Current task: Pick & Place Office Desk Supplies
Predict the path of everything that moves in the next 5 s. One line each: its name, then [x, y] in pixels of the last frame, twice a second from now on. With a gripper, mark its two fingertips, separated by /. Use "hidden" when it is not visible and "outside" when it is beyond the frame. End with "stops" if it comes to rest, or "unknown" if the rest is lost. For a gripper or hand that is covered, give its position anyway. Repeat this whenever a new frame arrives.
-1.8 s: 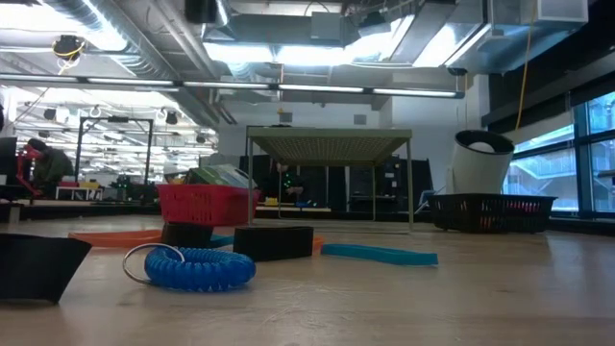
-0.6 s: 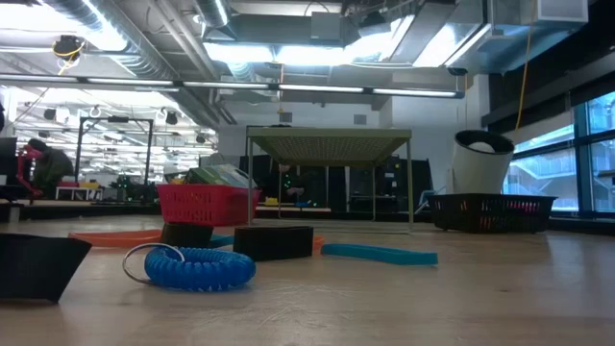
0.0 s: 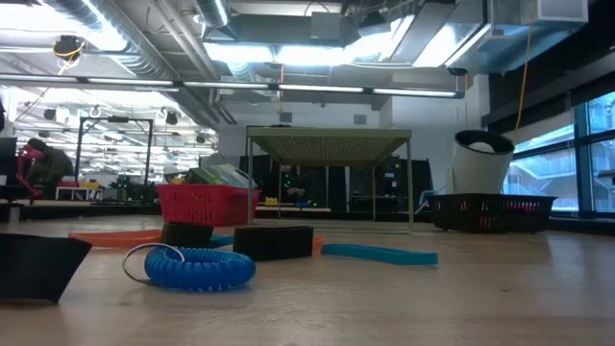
orange rubber band: hidden hidden hidden [504, 72] [496, 122] [488, 171] hidden hidden hidden hidden hidden
robot's left gripper: outside outside outside outside [278, 40]/[279, 19] [279, 68]/[280, 48] [276, 67]/[278, 47] [250, 83]/[248, 64] [194, 126]/[178, 114] [208, 184]/[173, 172] [214, 230]/[172, 233]
robot's right gripper: outside outside outside [481, 76]/[481, 76] [475, 153]/[475, 153] [468, 183]/[468, 183] [458, 191]/[463, 193] [447, 183]/[466, 192] [431, 111]/[443, 121] [425, 45]/[434, 62] outside

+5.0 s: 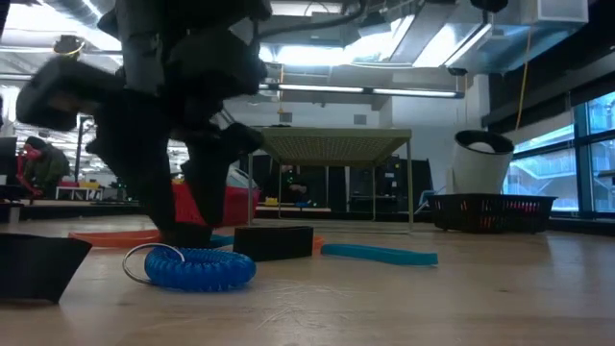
black wristband: [186, 236] [186, 236] [190, 235] [188, 234] [186, 233] [172, 229] [202, 96] [265, 27] [271, 20] [275, 16] [276, 13]
teal rubber band: [208, 241] [226, 234] [211, 241] [210, 241] stops
robot's left gripper: [214, 230]/[172, 233] [196, 246]/[157, 255] [204, 237]/[172, 245] [196, 233]/[161, 240] [184, 248]/[154, 255] [152, 263]/[149, 263] [229, 81]/[229, 80] outside outside outside outside

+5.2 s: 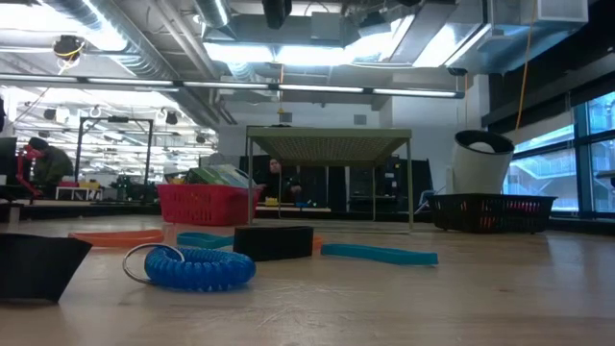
black wristband: [277, 12] [278, 10] hidden [479, 85] [489, 136] hidden hidden hidden hidden hidden hidden
robot's left gripper: outside outside outside outside [210, 29]/[203, 9] [213, 32]/[207, 14] [207, 56]/[201, 37] [208, 48]/[201, 27] [211, 133]/[201, 121] [220, 148]/[202, 130] [232, 175]/[221, 161]
robot's right gripper: outside outside outside [465, 34]/[465, 34] [479, 142]/[479, 142] [491, 179]/[492, 179] [490, 183]/[496, 184] [481, 181]/[503, 186] [437, 90]/[451, 104] [451, 10]/[457, 28] outside/[470, 12]

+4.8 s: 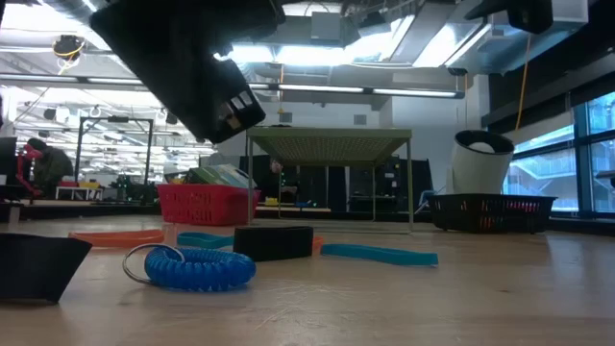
teal rubber band: [206, 240] [206, 240] [206, 240] [206, 240] [199, 240] [208, 175] [296, 53] hidden hidden hidden hidden
orange rubber band: [117, 237] [117, 237] [117, 237] [117, 237] [116, 237] [107, 237] stops
robot's left gripper: [206, 139]/[185, 116] [205, 224]/[190, 219] [212, 243]/[192, 246] [194, 285]/[178, 295] [190, 272]/[190, 272] [211, 161]/[211, 161] [292, 42]/[292, 41] outside outside outside outside
robot's right gripper: outside/[466, 18] outside/[473, 7] outside/[477, 0] outside outside outside outside outside outside outside outside

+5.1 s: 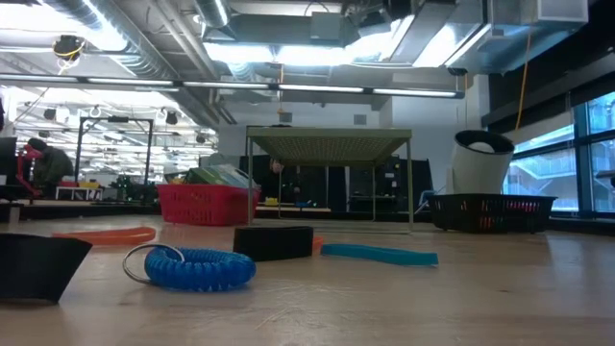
teal rubber band: hidden hidden hidden [488, 80] [496, 147] [488, 178] [477, 191] hidden hidden hidden hidden
robot's left gripper: outside outside outside outside outside outside outside outside outside outside [288, 20]/outside
robot's right gripper: outside outside outside [464, 85]/[464, 85] [481, 160]/[481, 160] [475, 184]/[475, 184] [463, 198]/[463, 198] [459, 199]/[462, 200] [458, 198]/[471, 204] [470, 179]/[480, 183] [475, 149]/[484, 157]

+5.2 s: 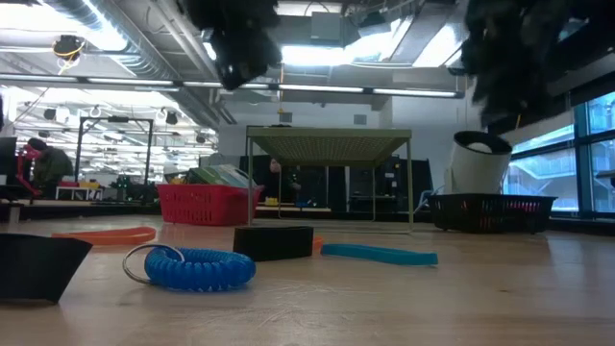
black wristband: [274, 243] [274, 243] [274, 243] [274, 243] [272, 243] [269, 242] [271, 234] [306, 188] [301, 235] [293, 234] [274, 235]
orange rubber band: [296, 243] [296, 243] [296, 243] [296, 243] [294, 239] [291, 233] [292, 227] [320, 213] [322, 233] [314, 232] [316, 233]
robot's left gripper: [281, 58]/[276, 24] [291, 113]/[289, 92] [314, 166]/[324, 154] [272, 213]/[283, 212] [264, 227]/[273, 231] [245, 261]/[251, 267] [243, 249]/[243, 249] [285, 203]/[286, 203] [277, 250]/[277, 250] [265, 248]/[269, 243] [242, 249]/[246, 240]
robot's right gripper: [473, 106]/[480, 118] [464, 11]/[467, 23] [487, 5]/[487, 18] [494, 4]/[493, 16] [497, 1]/[496, 14] [498, 2]/[496, 15] [498, 2]/[497, 15] [503, 6]/[502, 18] stops

